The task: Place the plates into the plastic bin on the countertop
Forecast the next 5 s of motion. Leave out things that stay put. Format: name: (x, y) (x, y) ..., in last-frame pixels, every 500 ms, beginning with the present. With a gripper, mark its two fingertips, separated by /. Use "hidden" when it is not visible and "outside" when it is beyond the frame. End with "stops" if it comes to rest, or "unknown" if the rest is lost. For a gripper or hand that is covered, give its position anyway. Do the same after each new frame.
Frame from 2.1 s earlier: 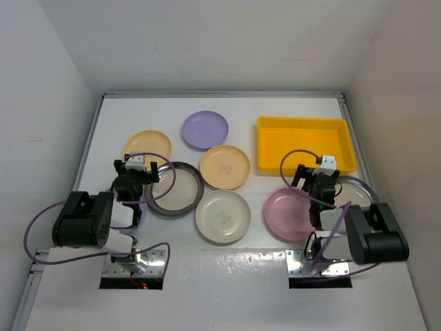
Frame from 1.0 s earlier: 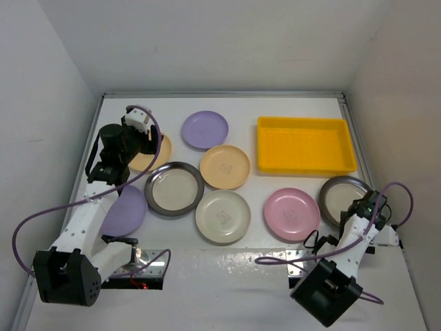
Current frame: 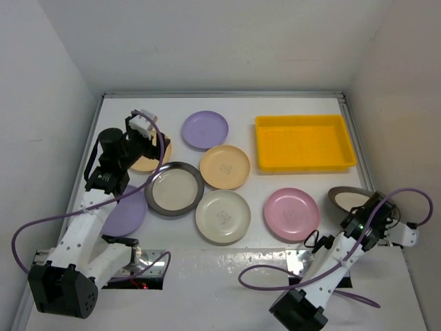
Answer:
dark-rimmed metal plate: (358, 202) (372, 193) (338, 139) (300, 138) (297, 143) stops
dark-rimmed metal plate: (174, 189) (174, 189) (174, 189) (174, 189) (174, 189) (174, 189) (179, 194) (182, 189) (181, 168) (193, 155) (220, 135)
cream plate: (223, 217) (223, 217) (223, 217) (223, 217) (223, 217) (223, 217) (230, 220) (237, 224) stops
robot's left gripper: (152, 129)/(170, 139) (153, 132)/(171, 142) (157, 136)/(173, 145) (155, 133)/(172, 141) (154, 132)/(174, 143) (152, 165)/(161, 170) (153, 189)/(158, 191) (161, 171)/(161, 171) (170, 149)/(170, 149) (172, 141)/(172, 141) (154, 112)/(172, 123)
robot's right gripper: (368, 218)/(368, 219) (382, 206)/(382, 208) (361, 151)/(362, 152) (322, 138)/(323, 139) (314, 138)/(323, 150) (296, 123)/(319, 131) (264, 135)/(286, 135) (218, 163)/(229, 158) (201, 148)/(211, 144) (198, 153)/(198, 153) (249, 129)/(250, 130)

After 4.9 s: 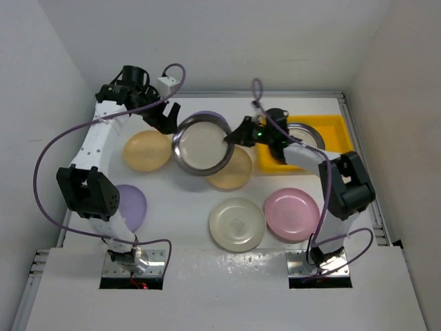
dark-rimmed metal plate: (203, 144) (246, 136) (279, 137) (295, 140) stops
pink plate: (292, 214) (292, 214) (292, 214) (292, 214) (292, 214) (292, 213) (291, 195) (291, 142) (295, 135) (296, 139) (296, 139)
robot's left gripper: (162, 119)/(177, 131) (137, 121)/(157, 128) (138, 126)/(158, 132) (140, 126)/(159, 132) (140, 129)/(159, 135) (138, 136)/(158, 142) (139, 133)/(158, 140) (141, 125)/(160, 131) (136, 125)/(155, 131) (125, 129)/(145, 134) (105, 159)/(127, 162)
robot's right gripper: (226, 138)/(226, 138) (317, 137)/(317, 138) (312, 145)/(312, 146) (311, 141)/(320, 155) (321, 161)/(326, 164) (312, 217)/(322, 224) (315, 209)/(316, 210) (314, 150)/(315, 151) (317, 144)/(318, 144) (294, 142)/(308, 145) (264, 219)/(270, 218)

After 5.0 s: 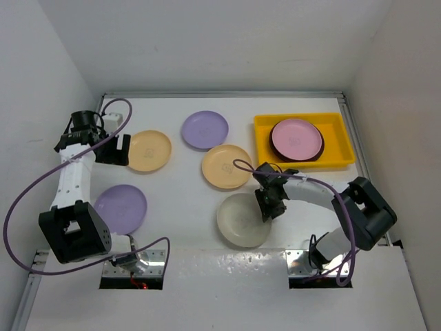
cream plate: (244, 220) (272, 147) (291, 126) (296, 135) stops
light orange plate: (147, 151) (147, 151) (147, 151) (147, 151) (161, 147) (178, 143) (194, 138) (225, 124) (280, 124) (301, 132) (299, 135)
robot's left gripper: (105, 159)/(127, 162) (99, 162)/(121, 165) (115, 139)/(134, 140) (120, 147)/(138, 147) (129, 150)/(132, 151) (148, 123)/(148, 123) (179, 118)/(179, 118) (179, 113)/(192, 124) (148, 113)/(168, 120) (149, 119)/(168, 126) (120, 141)/(142, 144)
robot's right gripper: (264, 219)/(270, 218) (284, 159)/(284, 159) (318, 138)/(318, 138) (315, 145)/(318, 147) (304, 136)/(323, 143) (236, 137)/(251, 132) (216, 129)/(225, 127) (231, 129)/(232, 129) (326, 134)/(327, 134) (311, 142)/(326, 153) (258, 146)/(277, 149)

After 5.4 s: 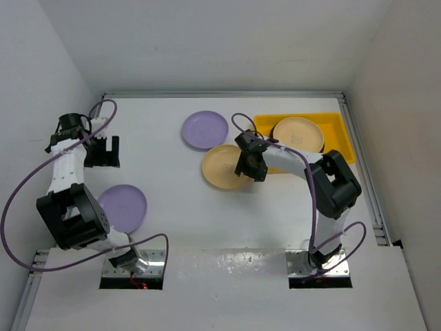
light orange plate: (227, 167) (222, 173) (300, 126) (300, 133) stops
purple plate: (205, 130) (203, 128) (203, 128) (203, 128) (203, 128) (203, 128) (212, 127) (305, 102) (300, 132) stops
purple plate: (121, 210) (121, 210) (121, 210) (121, 210) (121, 210) (121, 210) (121, 210) (121, 210) (121, 210) (121, 210) (137, 190)
robot's left gripper: (95, 165)/(119, 165) (94, 160)/(117, 160) (95, 164)/(117, 164) (94, 165)/(116, 165) (96, 164)/(118, 163) (102, 165)/(122, 164) (102, 165)/(122, 164) (103, 165)/(123, 163) (103, 165)/(123, 163) (97, 196)/(117, 197) (112, 202)/(112, 202)
robot's right gripper: (241, 175)/(255, 179) (246, 176)/(247, 176) (324, 134)/(324, 134) (313, 136)/(329, 146) (240, 99)/(253, 101) (225, 127)/(231, 130) (227, 132)/(228, 132) (328, 116)/(329, 117) (318, 136)/(327, 143) (298, 126)/(319, 131) (249, 141)/(266, 138)

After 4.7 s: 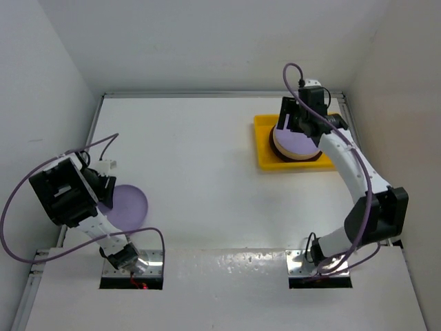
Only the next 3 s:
purple plate: (121, 210) (146, 179) (181, 155) (188, 152) (284, 121) (296, 127) (300, 133)
robot's left gripper: (100, 206)/(113, 207) (127, 170)/(127, 170) (162, 143)/(162, 143) (166, 140)/(171, 143) (132, 133)/(152, 140) stops
robot's right gripper: (282, 123)/(302, 125) (222, 154)/(241, 148) (211, 148)/(222, 145) (215, 145)/(215, 145) (308, 131)/(309, 132) (313, 138)/(325, 148) (319, 140)/(340, 157)

